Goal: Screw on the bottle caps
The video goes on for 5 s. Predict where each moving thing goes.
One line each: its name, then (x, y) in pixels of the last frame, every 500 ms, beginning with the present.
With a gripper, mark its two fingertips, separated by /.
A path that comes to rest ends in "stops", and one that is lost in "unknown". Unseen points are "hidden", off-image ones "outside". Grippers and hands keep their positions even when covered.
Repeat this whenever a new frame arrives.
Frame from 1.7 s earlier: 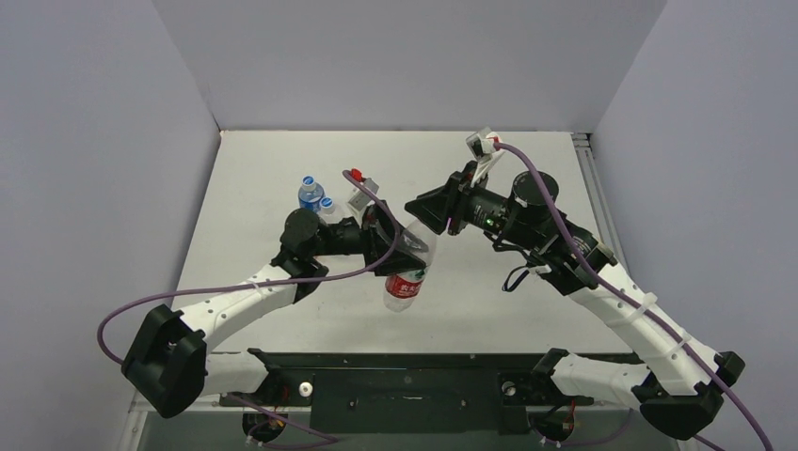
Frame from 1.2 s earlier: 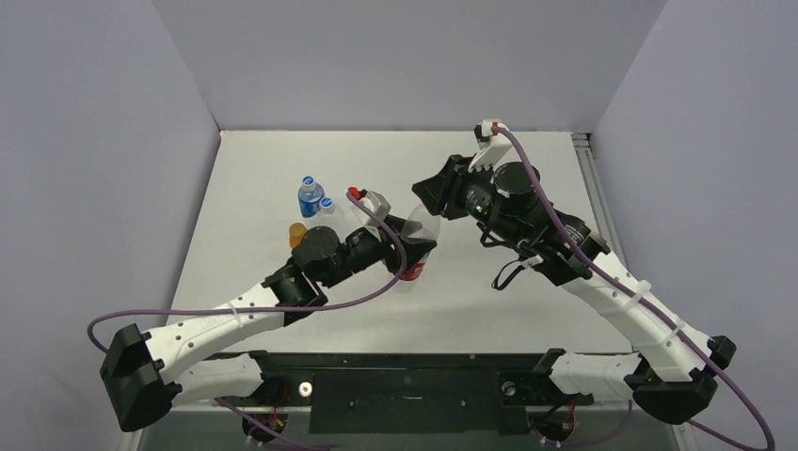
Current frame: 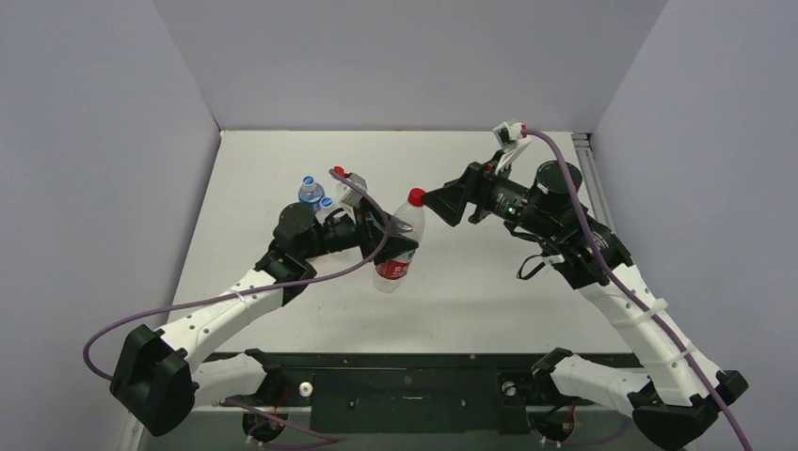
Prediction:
clear bottle with red label: (400, 242) (402, 250) (404, 258) (408, 246) (409, 233) (404, 238) (404, 255) (404, 258) (404, 259) (411, 249) (415, 239)
robot's left gripper: (415, 231)/(419, 243) (421, 244)/(419, 255) (421, 244)/(419, 256) (419, 231)/(425, 242) (416, 220)/(431, 229) (409, 217)/(420, 227) (422, 240)/(420, 251) (422, 244)/(419, 255) (423, 246)/(419, 256) (422, 234)/(425, 245) (420, 222)/(432, 233)
robot's right gripper: (422, 195)/(440, 187) (407, 202)/(413, 194) (405, 202)/(410, 197) (410, 193)/(418, 191) (419, 185)/(428, 186) (430, 175)/(453, 174) (408, 197)/(417, 186) (402, 202)/(406, 193) (403, 201)/(406, 196) (407, 193)/(413, 190) (416, 185)/(425, 185)

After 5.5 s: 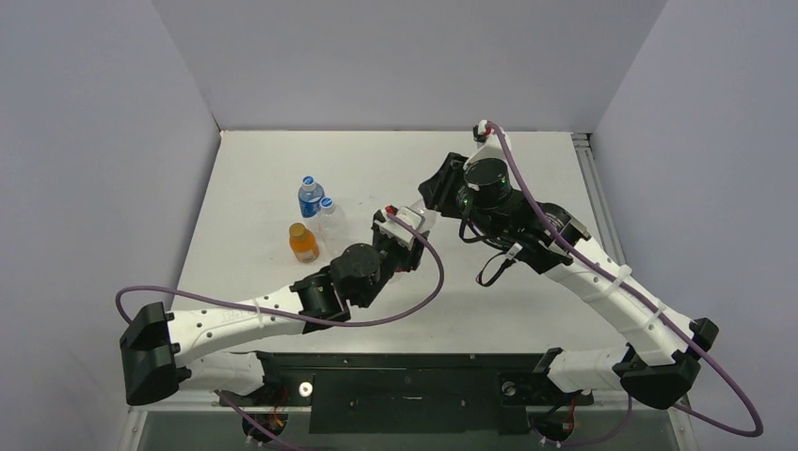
clear bottle with red label: (415, 233) (405, 241) (397, 249) (399, 254) (401, 252) (406, 246) (410, 240) (403, 240) (397, 243) (395, 244) (397, 235)
robot's left gripper: (411, 218)/(427, 228) (404, 214)/(416, 225) (415, 241)/(417, 252) (418, 247)/(417, 258) (418, 247)/(417, 258) (419, 243)/(420, 255) (419, 225)/(432, 236) (406, 222)/(419, 234) (406, 227)/(418, 240) stops
robot's right gripper: (421, 187)/(430, 189) (442, 166)/(466, 171) (420, 205)/(433, 195) (410, 213)/(414, 208) (406, 212)/(415, 204) (412, 208)/(418, 204) (424, 196)/(433, 196) (423, 192)/(449, 195) (417, 203)/(436, 203) (410, 213)/(423, 212) (410, 209)/(419, 209)

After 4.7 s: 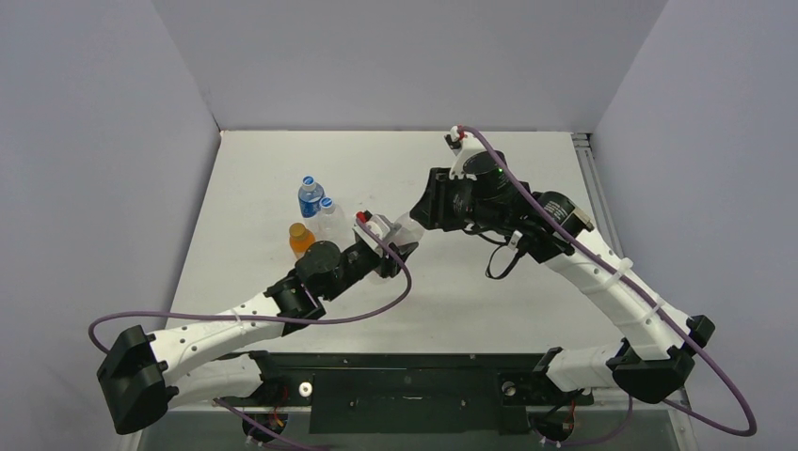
clear bottle with red label: (395, 244) (399, 227) (388, 202) (366, 189) (354, 195) (349, 199) (351, 202) stops
robot's left gripper: (406, 228)/(418, 241) (388, 217)/(417, 245) (323, 201)/(360, 222) (252, 202)/(292, 218) stops
robot's right gripper: (412, 213)/(420, 213) (412, 195)/(421, 194) (386, 177)/(396, 175) (359, 164)/(368, 161) (345, 171)/(354, 168) (341, 174)/(349, 172) (340, 178)/(348, 175) (341, 179)/(351, 176) (338, 180)/(354, 175) (335, 179)/(351, 174) (327, 182)/(353, 173)

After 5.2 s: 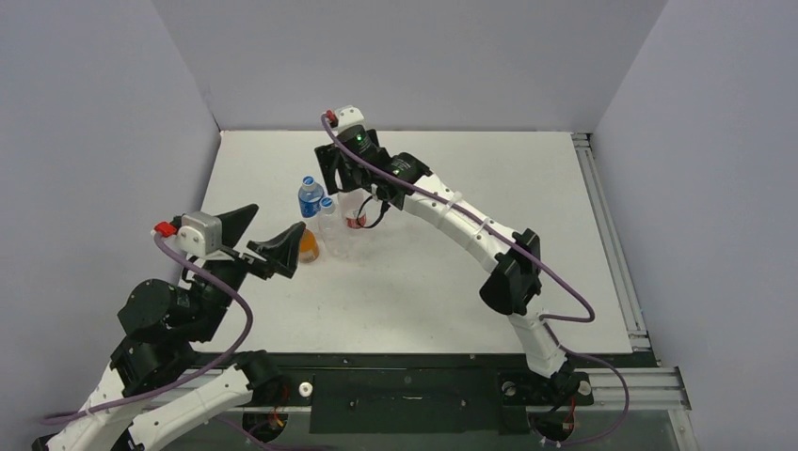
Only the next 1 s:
robot's left gripper: (261, 206)/(304, 222) (328, 193)/(368, 207) (353, 207)/(392, 215)
robot's right gripper: (327, 177)/(356, 168) (421, 151)/(454, 153) (483, 189)/(512, 196)

